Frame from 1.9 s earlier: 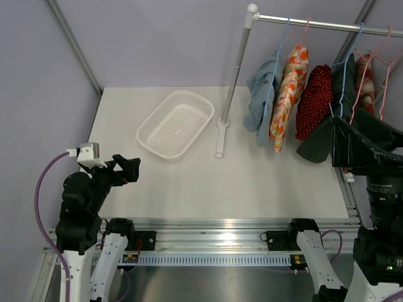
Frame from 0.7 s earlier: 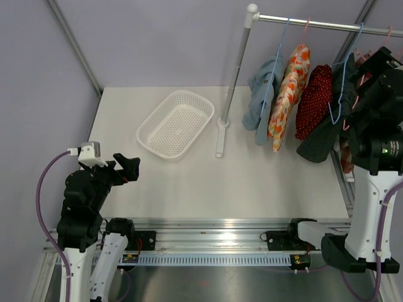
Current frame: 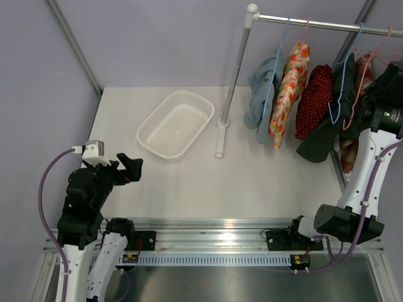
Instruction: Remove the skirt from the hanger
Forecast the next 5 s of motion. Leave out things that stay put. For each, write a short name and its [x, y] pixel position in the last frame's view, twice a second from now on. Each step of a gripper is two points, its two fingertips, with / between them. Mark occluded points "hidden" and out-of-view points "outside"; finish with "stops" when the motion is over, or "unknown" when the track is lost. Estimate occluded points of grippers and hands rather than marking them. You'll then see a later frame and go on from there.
red plaid skirt: [359, 113] [357, 112] [353, 112] [354, 108] [363, 112] [354, 124] [323, 104] [305, 99] [305, 117] [304, 121] [252, 92]
red polka-dot skirt: [314, 102] [313, 100] [313, 98] [314, 98] [314, 102] [314, 101] hidden hidden [323, 102] [321, 105] [320, 107]
dark green skirt: [332, 116] [331, 114] [329, 112] [327, 113] [327, 117] [331, 118] [339, 119] [344, 118] [345, 113] [343, 113] [342, 113]
pink wire hanger: [383, 82] [382, 81] [381, 80] [382, 79] [385, 90] [378, 100] [360, 72] [355, 64] [354, 75] [349, 80] [326, 84]
blue wire hanger: [341, 77] [341, 77] [338, 76] [336, 74] [335, 73] [332, 74] [333, 74] [336, 75] [340, 77] [343, 79] [344, 79]
robot's left gripper: [119, 161]/[141, 159] [121, 162]/[144, 161] [120, 162]/[143, 161] [120, 163]/[143, 161] [122, 163]/[145, 161] [144, 137]/[166, 140] [184, 134]/[200, 149] [232, 133]/[246, 156] [267, 118]/[286, 147] [281, 106]/[297, 127] [221, 86]/[222, 87]
robot's right gripper: [384, 91]/outside [380, 91]/[400, 112] [367, 98]/[368, 98] [373, 89]/[373, 89] [376, 90]/[376, 90] [398, 131]/[398, 131] [327, 76]/[327, 76] [317, 77]/[317, 77] [309, 92]/[309, 92] [302, 114]/[302, 114] [298, 112]/[298, 112]

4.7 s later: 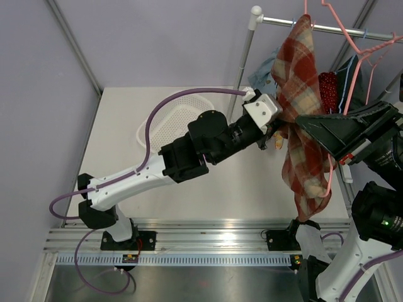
red plaid skirt: [303, 120] [227, 79] [160, 85] [152, 102] [177, 125] stops
blue denim skirt: [267, 91] [268, 96] [268, 97] [266, 95] [263, 93] [266, 95] [266, 98] [266, 98] [266, 98] [266, 95] [267, 100]
orange floral skirt: [290, 98] [296, 98] [293, 96] [291, 96] [288, 96] [291, 96] [292, 96] [293, 95] [292, 94] [295, 89] [293, 98]
pink wire hanger: [346, 82] [316, 85] [327, 87] [324, 77] [315, 60] [345, 83] [345, 102] [342, 88] [331, 58] [320, 69] [319, 75]
blue wire hanger: [278, 68] [281, 69] [280, 69] [275, 67] [270, 64] [273, 66] [278, 69] [282, 70] [283, 70] [281, 68] [276, 67]
robot's left gripper: [287, 111]/[288, 112] [178, 60]/[180, 60] [125, 50]/[127, 50] [151, 76]/[152, 76] [155, 99]/[175, 96] [157, 107]/[179, 104] [142, 113]/[165, 110] [129, 155]/[153, 154] [130, 156]/[153, 157] [132, 157]/[155, 158] [133, 157]/[157, 158]
robot's right gripper: [300, 114]/[300, 114] [295, 115]/[295, 115] [301, 109]/[301, 109] [305, 105]/[305, 105] [300, 83]/[300, 83] [318, 90]/[318, 90] [330, 130]/[330, 130] [327, 103]/[327, 103] [311, 74]/[311, 74] [297, 89]/[297, 89] [294, 86]/[316, 97]

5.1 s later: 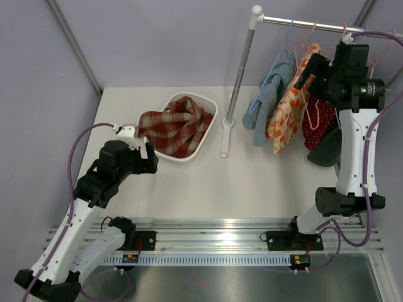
blue denim skirt: [268, 101] [267, 100] [266, 99] [265, 99] [261, 99] [261, 97] [264, 105] [266, 107] [214, 97] [199, 114] [199, 124]
orange floral skirt: [292, 101] [293, 97] [293, 96] [292, 97] [290, 98] [291, 98] [294, 99] [293, 98] [283, 96] stops
blue wire hanger: [275, 67] [278, 68] [280, 69] [281, 69] [278, 69] [278, 65] [281, 72] [281, 80] [275, 88] [277, 86] [279, 79]
robot's left gripper: [134, 157]/[157, 158] [135, 158]/[158, 159] [136, 158]/[159, 160] [136, 158]/[159, 159] [178, 119]/[199, 125] [231, 104]/[246, 116] [254, 108]/[266, 120] [263, 113]/[264, 113] [161, 77]/[162, 77] [154, 77]/[154, 77] [158, 100]/[172, 99]
robot's right gripper: [297, 85]/[321, 96] [317, 81]/[344, 95] [280, 71]/[298, 82] [272, 67]/[274, 68] [272, 67]/[272, 67] [273, 63]/[273, 63] [275, 71]/[275, 71] [275, 79]/[275, 79] [277, 88]/[277, 88] [278, 87]/[278, 87] [280, 80]/[280, 80]

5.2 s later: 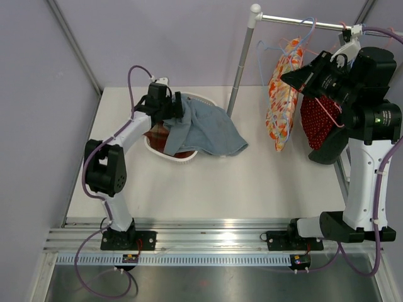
orange floral skirt: [283, 95] [285, 95] [285, 94] [285, 94] [285, 94] [286, 94] [288, 98] [287, 109] [286, 115] stops
blue wire hanger: [280, 75] [285, 66] [286, 70] [287, 69] [286, 69] [283, 67] stops
blue wire hanger: [346, 79] [346, 79] [346, 79] [346, 79] [346, 79] [346, 79] [348, 79] [352, 80] [361, 82] stops
robot's left gripper: [160, 113]/[180, 111] [122, 112]/[147, 110] [127, 163]/[151, 162] [127, 162]/[151, 161] [126, 162]/[150, 161] [127, 162]/[151, 161] [136, 160]/[159, 161] [227, 125]/[244, 137] [278, 122]/[290, 142] [287, 125]/[300, 143] [292, 126]/[292, 126]
robot's right gripper: [283, 77]/[283, 77] [284, 62]/[284, 62] [271, 63]/[282, 70] [285, 60]/[306, 71] [293, 77]/[313, 86] [292, 83]/[305, 88] [298, 85]/[298, 85] [306, 74]/[306, 74] [303, 78]/[303, 78] stops

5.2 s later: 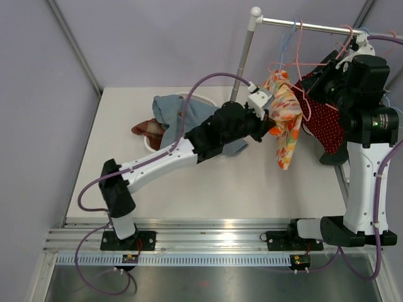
orange floral skirt: [283, 115] [234, 118] [182, 124] [186, 123] stops
red polka-dot skirt: [321, 113] [319, 112] [318, 110] [319, 111] [320, 110] [321, 108] [321, 107] [322, 106] [323, 108] [325, 99] [333, 118]
dark green skirt: [344, 110] [343, 109] [343, 108] [343, 109] [342, 110] [341, 111] [340, 112] [340, 114] [337, 118] [334, 115] [345, 123]
blue wire hanger: [363, 83] [363, 83] [364, 83] [359, 82] [354, 81] [349, 80] [347, 79] [350, 80] [352, 78] [357, 71] [361, 106]
robot's left gripper: [274, 120]/[274, 121] [165, 85]/[165, 85] [145, 77]/[146, 77] [149, 76]/[158, 74] [132, 97]/[154, 93] [129, 157]/[152, 156] [136, 162]/[158, 164] [135, 161]/[157, 163] [134, 161]/[157, 163] [163, 130]/[186, 135] [270, 134]/[282, 156]
robot's right gripper: [304, 82]/[304, 82] [303, 82]/[303, 82] [301, 84]/[301, 84] [303, 86]/[303, 86] [297, 79]/[320, 91] [350, 84]/[380, 102] [352, 73]/[373, 85] [347, 90]/[356, 95] [346, 89]/[346, 89] [352, 71]/[352, 71] [362, 108]/[362, 108]

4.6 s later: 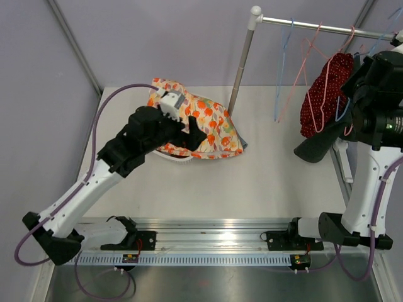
red polka-dot skirt: [326, 95] [335, 126] [301, 145] [316, 146] [306, 151] [247, 139] [188, 126] [177, 132] [179, 141] stops
dark green skirt: [334, 115] [349, 126] [340, 101] [340, 100] [346, 107] [343, 110] [341, 113] [337, 113] [337, 113] [336, 111] [334, 104]
pink wire hanger: [322, 76] [324, 76] [315, 72] [314, 71] [315, 69] [314, 70] [313, 71] [312, 71] [312, 70] [314, 68] [316, 66]
blue wire hanger: [281, 69] [277, 68] [278, 66] [275, 62] [280, 64] [279, 65] [279, 65] [278, 66] [278, 66] [279, 65] [281, 60]
pink wire hanger: [300, 72] [302, 72] [299, 71] [305, 70] [303, 70] [303, 70] [304, 69] [304, 68] [304, 68] [305, 66] [308, 64]
blue wire hanger: [359, 69] [362, 119] [344, 139] [349, 145] [345, 148] [345, 146] [345, 145] [338, 130] [352, 90] [347, 55] [337, 62]
robot's left gripper: [185, 125]/[206, 135] [282, 137]/[293, 160] [310, 155]/[317, 181] [307, 151]/[317, 173] [308, 160]/[309, 160] [195, 120]/[196, 120] [153, 80]/[153, 80] [159, 99]/[179, 96] [129, 123]/[154, 122] [137, 157]/[159, 157] [137, 156]/[160, 156]
robot's right gripper: [354, 78]/[354, 78] [358, 120]/[358, 120] [332, 144]/[332, 144] [338, 151]/[338, 151] [333, 154]/[333, 154] [328, 156]/[328, 156] [342, 151]/[342, 151] [335, 139]/[335, 139] [346, 101]/[346, 101] [339, 65]/[339, 65] [333, 71]/[333, 71]

